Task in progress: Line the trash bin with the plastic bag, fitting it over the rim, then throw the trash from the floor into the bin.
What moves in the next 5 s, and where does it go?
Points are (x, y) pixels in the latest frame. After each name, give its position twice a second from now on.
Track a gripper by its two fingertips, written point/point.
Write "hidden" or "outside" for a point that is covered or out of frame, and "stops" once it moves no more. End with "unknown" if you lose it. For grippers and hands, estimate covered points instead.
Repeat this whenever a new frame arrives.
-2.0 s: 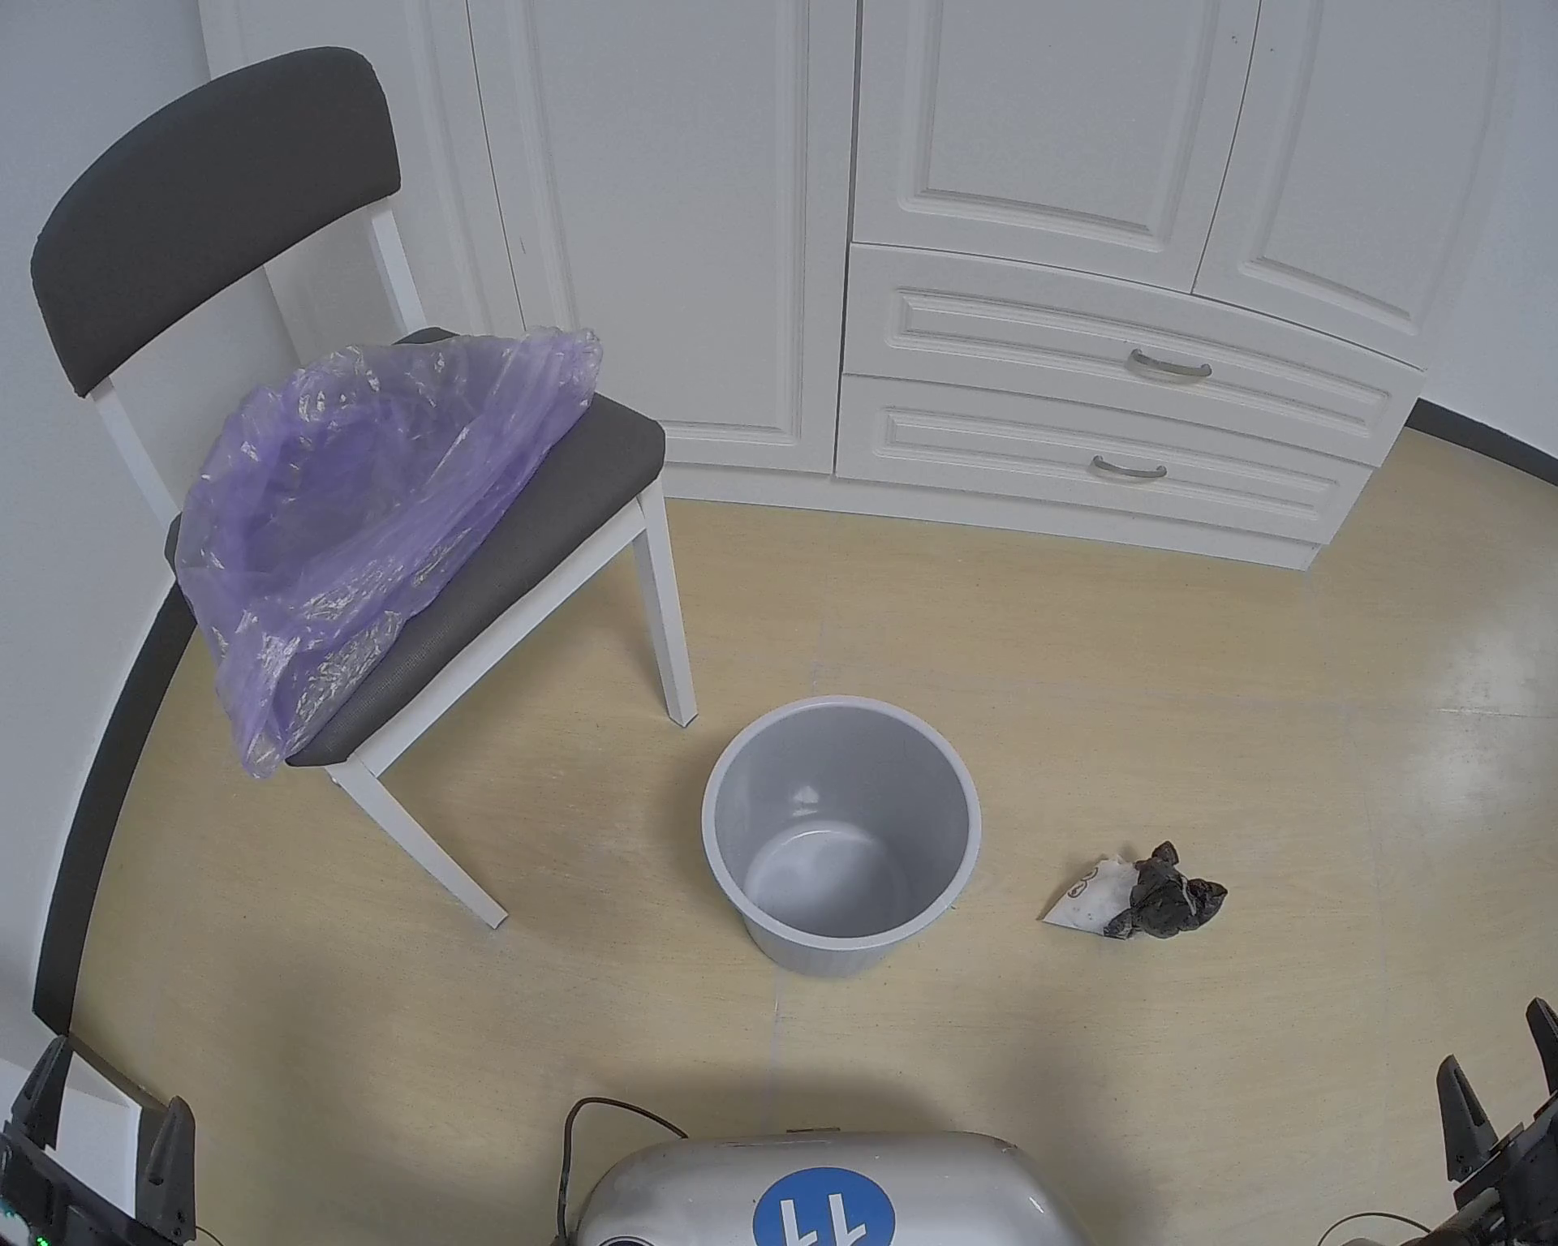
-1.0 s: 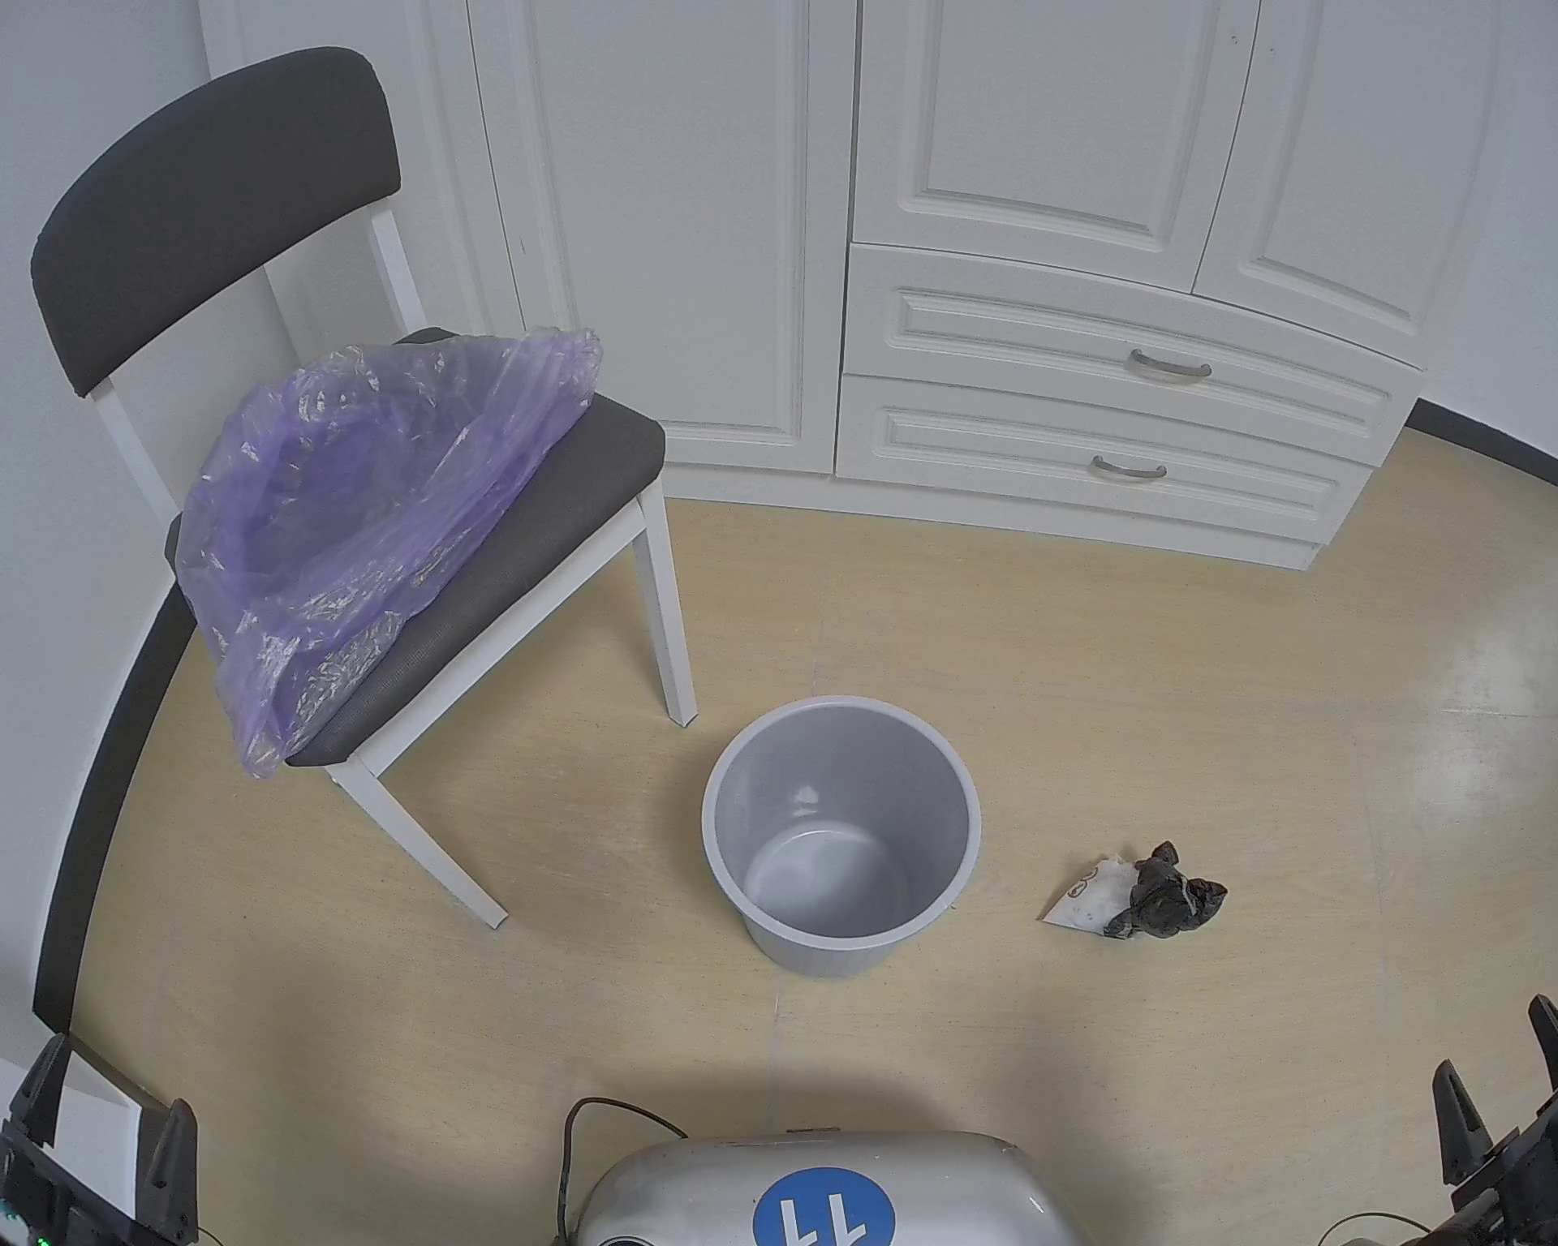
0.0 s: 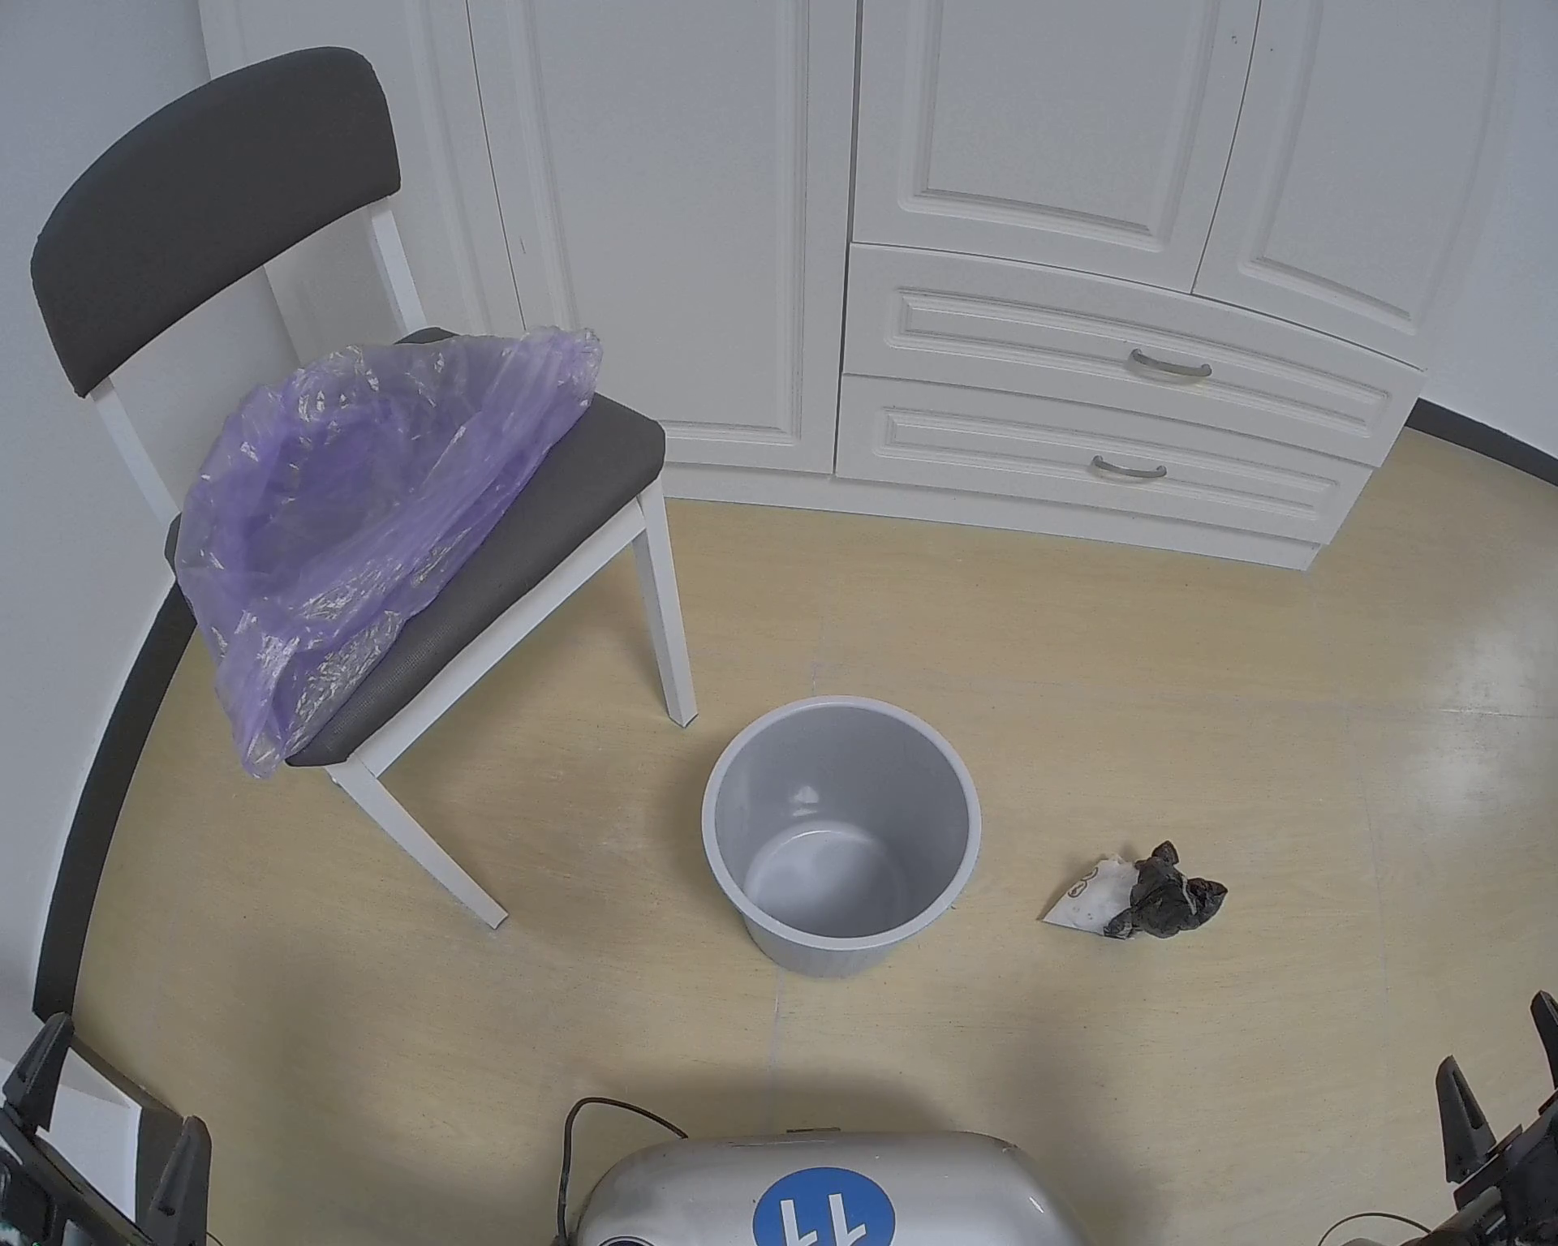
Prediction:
robot's left gripper: (69, 1020)/(194, 1117) (13, 998)/(109, 1044) (14, 907)/(115, 947) (52, 807)/(174, 861) (89, 721)/(209, 797) (148, 639)/(267, 714) (168, 615)/(283, 690) (171, 615)/(283, 687) (177, 588)/(287, 653) (188, 587)/(294, 654) (237, 621)/(243, 625)
robot's right gripper: (1449, 1062)/(1535, 1000) (1513, 1003)/outside (1530, 829)/outside (1491, 645)/(1556, 635) (1457, 498)/(1512, 541) (1467, 484)/(1518, 528) (1475, 477)/(1525, 522) (1472, 480)/(1523, 525) (1449, 495)/(1504, 541) (1435, 503)/(1493, 548) (1438, 506)/(1496, 550)

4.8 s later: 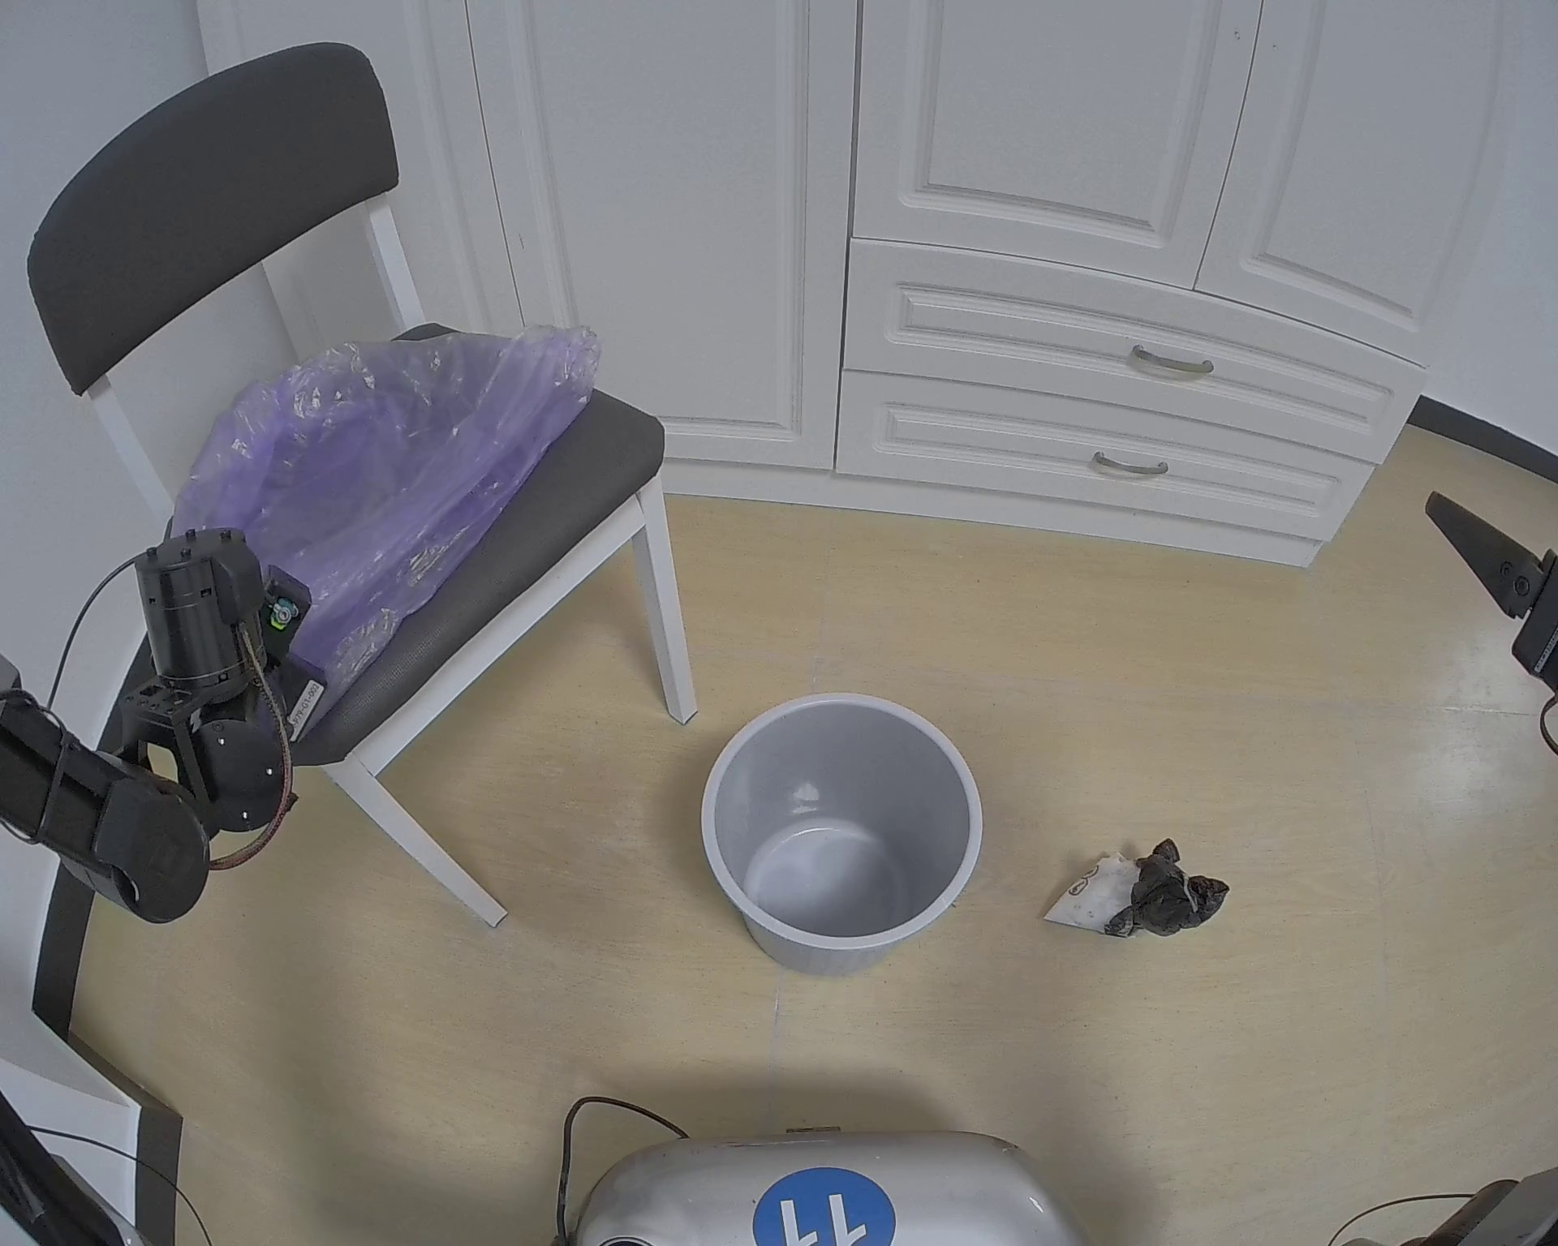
purple plastic bag: (360, 501) (359, 502) (358, 503) (377, 503) (409, 501) (441, 499) (515, 516) (599, 548) (599, 633) (623, 640) (695, 639)
robot's left gripper: (223, 613)/(261, 636) (226, 623)/(233, 627) (214, 600)/(220, 603) (242, 545)/(249, 549) (271, 520)/(279, 523) (305, 463)/(314, 466) (423, 304)/(435, 305) (469, 411)/(481, 413) (503, 504)/(516, 504) (567, 406)/(580, 404) (575, 328)/(588, 324)
robot's right gripper: (1435, 505)/(1493, 550) (1467, 499)/(1524, 532) (1513, 514)/outside (1518, 532)/outside (1533, 537)/outside (1462, 556)/(1520, 530) (1290, 584)/(1377, 584) (1215, 661)/(1317, 639) (1084, 783)/(1201, 736) (938, 944)/(1066, 880) (896, 926)/(1029, 880)

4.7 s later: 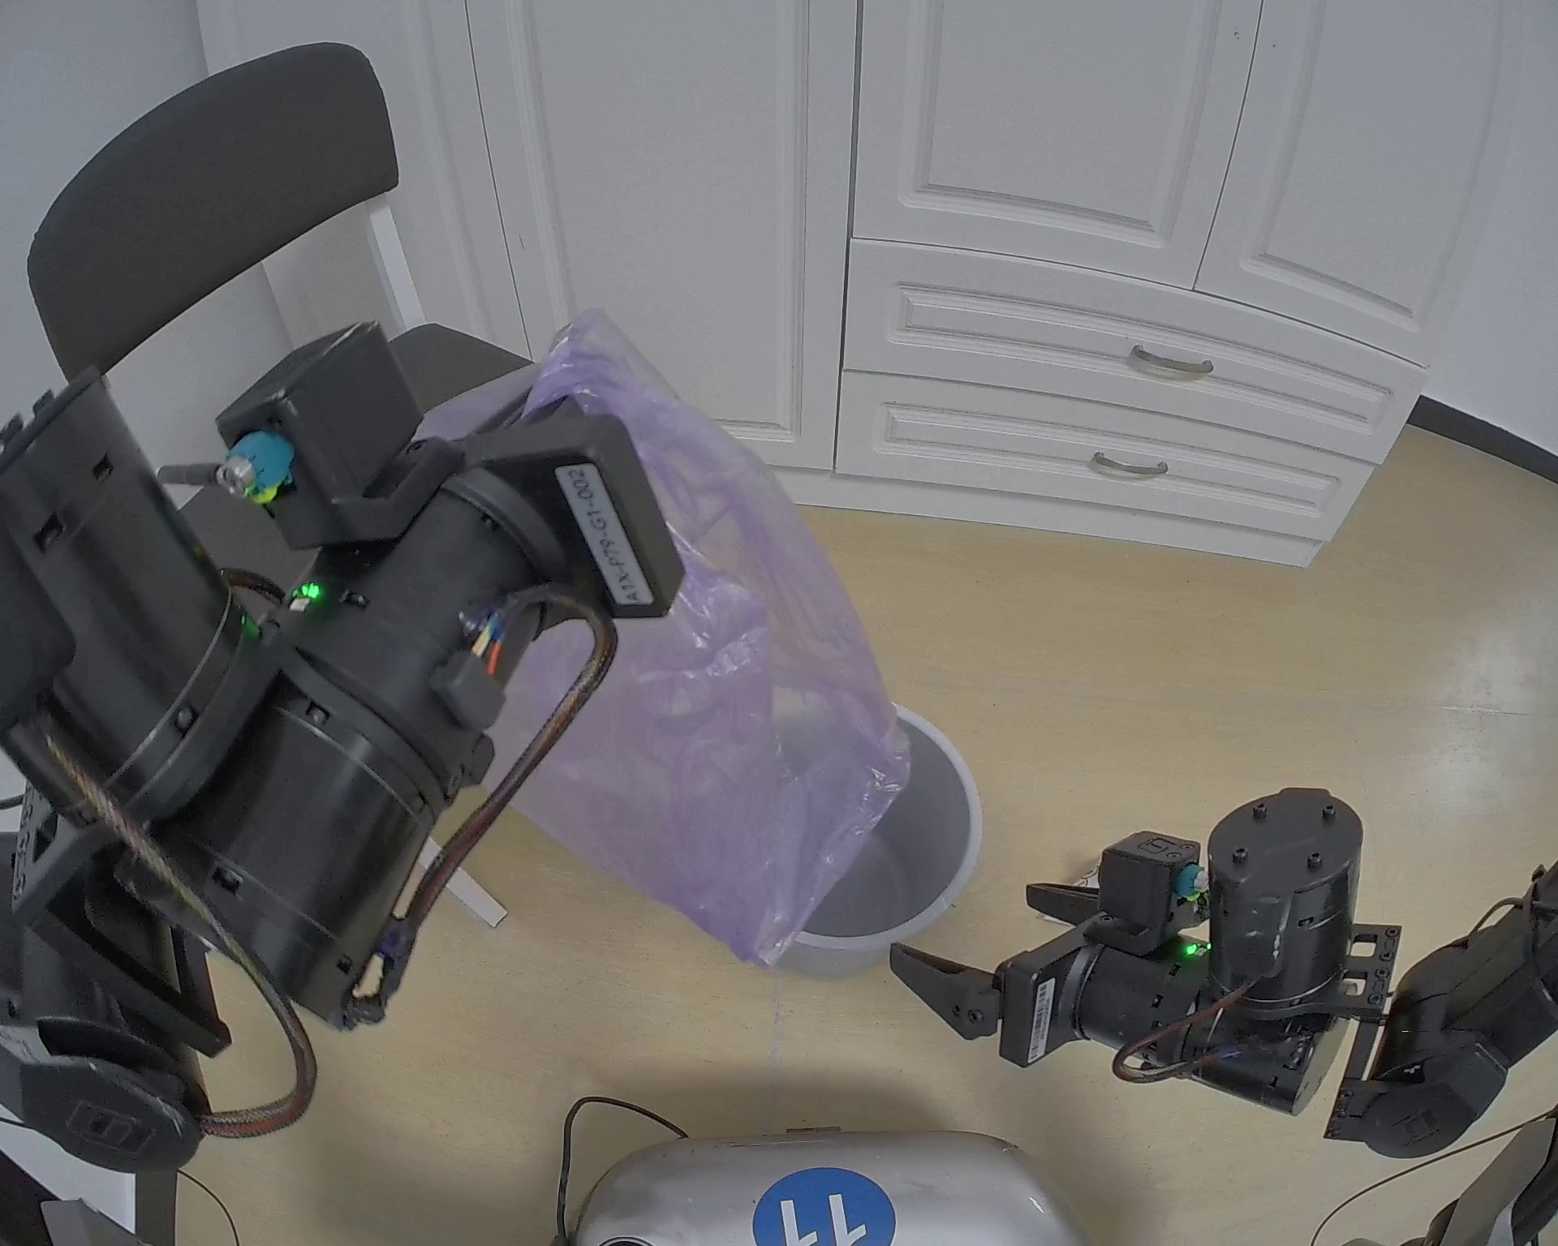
purple plastic bag: (665, 647) (716, 633) (719, 605) (697, 573) (661, 544) (643, 538) (639, 546) stops
robot's left gripper: (586, 377)/(599, 374) (570, 323)/(584, 320) (563, 310)/(576, 305) (545, 270)/(557, 265) (505, 202)/(517, 196) (484, 181)/(496, 174) (480, 178)/(492, 171) (482, 181)/(495, 174) (484, 180)/(496, 172) (491, 185)/(504, 178) (498, 195)/(511, 189)
robot's right gripper: (901, 952)/(1031, 895) (904, 901)/(1039, 863) (896, 863)/(1027, 866) (856, 722)/(959, 813) (823, 722)/(904, 811) (808, 779)/(881, 852) (800, 836)/(879, 897) (797, 796)/(867, 859) (786, 846)/(858, 901) (763, 820)/(835, 877) (796, 843)/(802, 847)

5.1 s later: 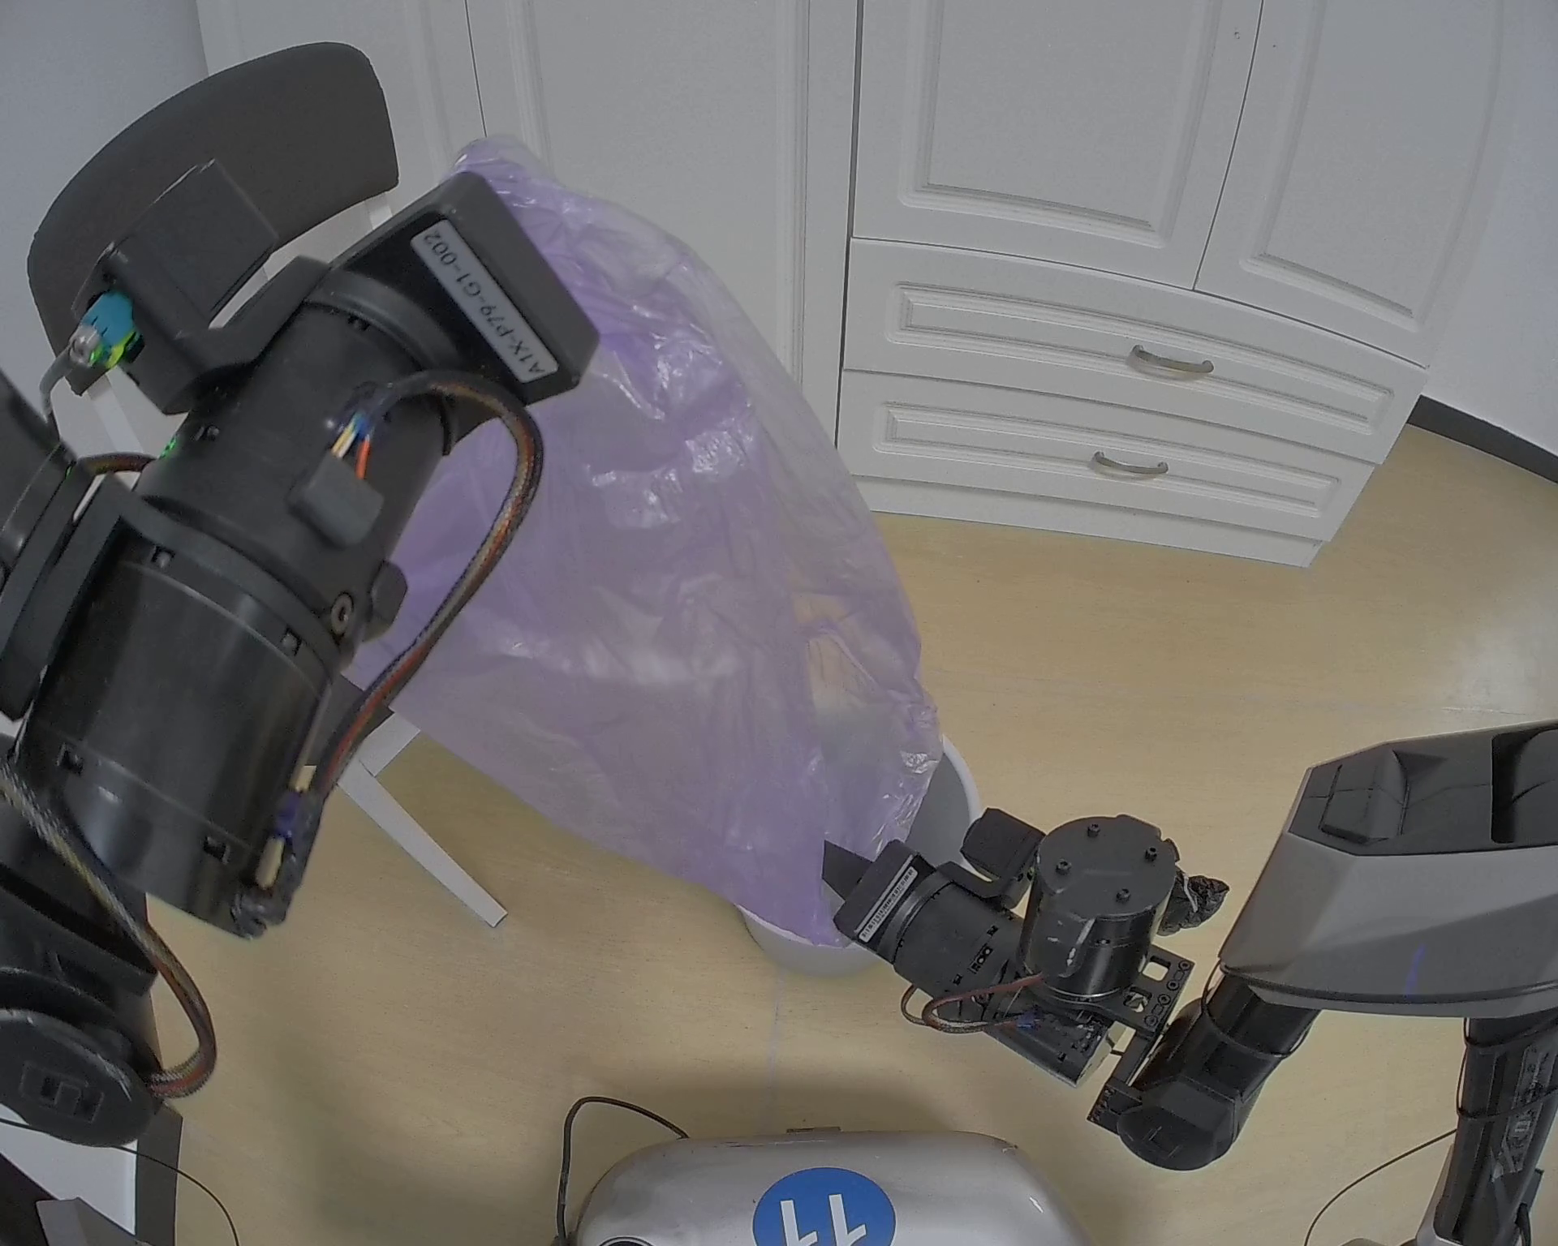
purple plastic bag: (648, 552) (712, 595) (823, 659) (923, 767) (949, 808) (937, 791) (903, 769) (869, 747) (825, 709) (779, 666) (742, 632)
robot's left gripper: (497, 196)/(509, 189) (530, 276)/(543, 272) (577, 430)/(589, 429) (614, 580)/(624, 582) (582, 730)/(590, 735) (539, 706)/(547, 710) (531, 691)/(539, 695) (587, 530)/(596, 531) (608, 324)/(619, 321) (594, 272)/(605, 267) (601, 270)/(612, 266)
robot's right gripper: (800, 841)/(804, 843) (860, 794)/(865, 795) (996, 728)/(1001, 728) (1143, 857)/(1149, 854) (1232, 826)/(1238, 822) (1237, 834)/(1243, 829) (1227, 826)/(1233, 822) (1123, 888)/(1129, 885) (1009, 859)/(1014, 858) (910, 918)/(1000, 893) (905, 860)/(991, 852)

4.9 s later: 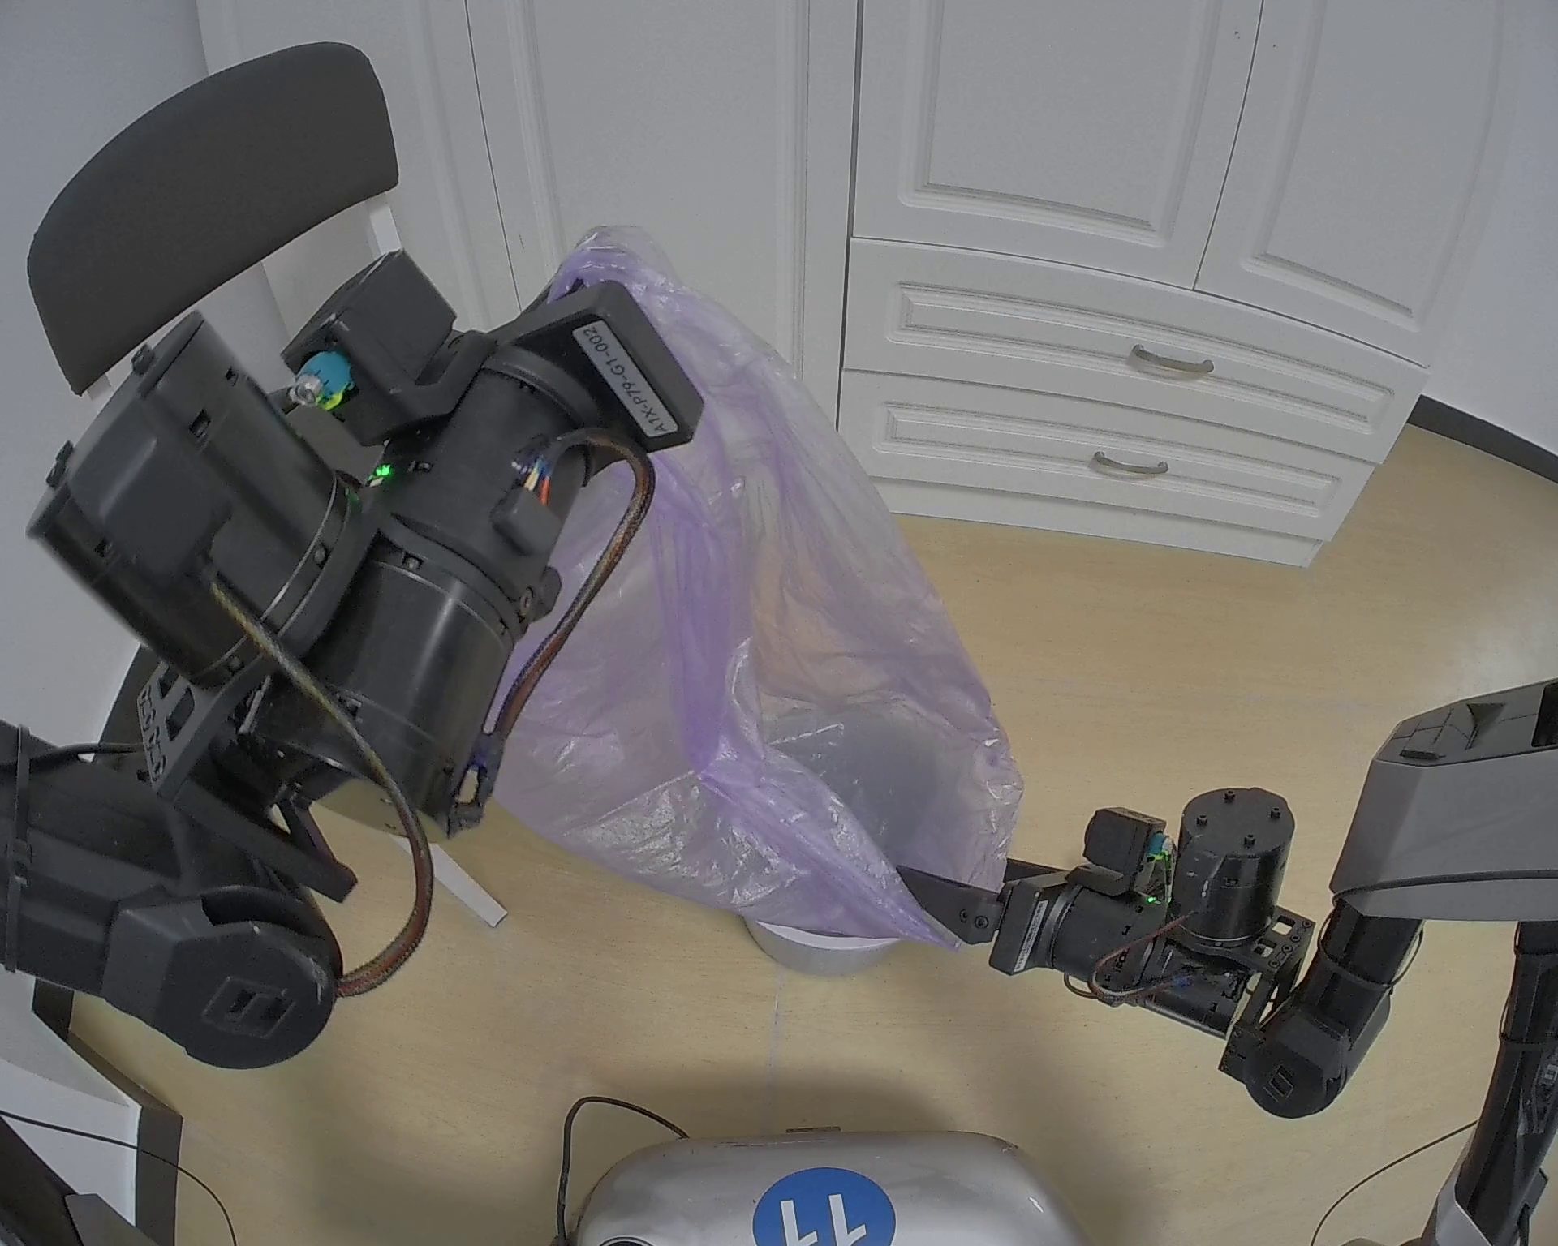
purple plastic bag: (743, 633) (741, 629) (740, 625) (752, 620) (793, 601) (815, 563) (815, 553) (689, 621) (640, 640) (648, 635) (656, 634)
robot's left gripper: (600, 269)/(611, 265) (603, 273)/(614, 268) (604, 274)/(615, 269) (571, 273)/(581, 268) (541, 341)/(551, 338) (476, 363)/(484, 359) (453, 368)/(461, 365) (436, 366)/(444, 363) (505, 378)/(513, 375) (527, 359)/(536, 356) (536, 343)/(546, 340)
robot's right gripper: (904, 874)/(991, 863) (896, 845)/(981, 841) (889, 855)/(976, 846) (955, 805)/(1038, 808) (1031, 667)/(1101, 681) (1108, 608)/(1163, 625) (1144, 597)/(1194, 615) (1172, 580)/(1217, 599) (968, 817)/(1047, 812) (896, 886)/(990, 880) (896, 860)/(990, 861)

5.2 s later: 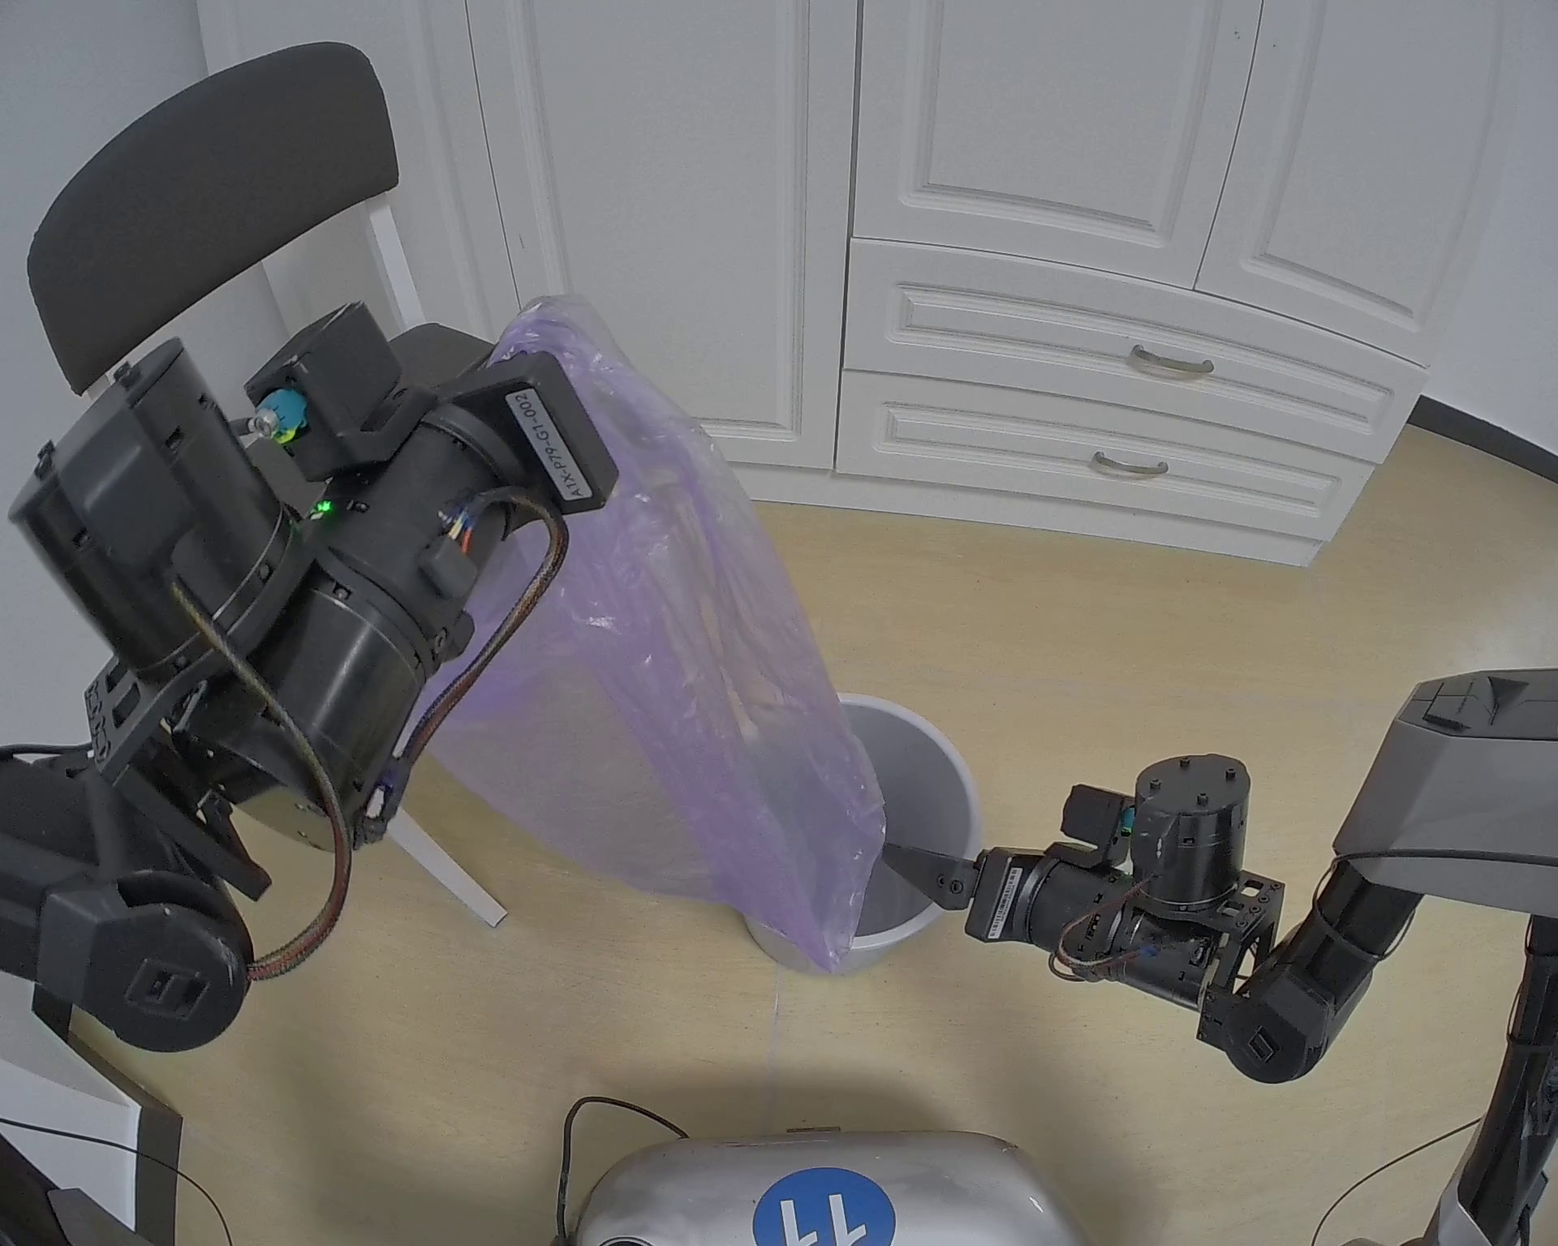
purple plastic bag: (650, 640) (638, 640) (645, 621) (644, 621) (644, 622) (646, 625) (649, 628) (664, 633) (756, 685) (870, 756) (885, 754)
robot's left gripper: (539, 335)/(550, 332) (543, 324)/(554, 321) (546, 319)/(557, 315) (553, 309)/(564, 305) (562, 301)/(573, 297) (571, 302)/(583, 298) (575, 304)/(587, 300) (574, 309)/(585, 305) (603, 392)/(614, 391) (604, 639)/(613, 643) (532, 655)/(539, 658)
robot's right gripper: (891, 852)/(985, 858) (844, 901)/(942, 899) (814, 844)/(908, 870) (815, 797)/(903, 838) (780, 826)/(868, 860) (765, 836)/(851, 870) (750, 835)/(836, 869) (806, 867)/(810, 868) (945, 801)/(951, 801) (1155, 640)/(1160, 641) (1240, 648)/(1246, 647)

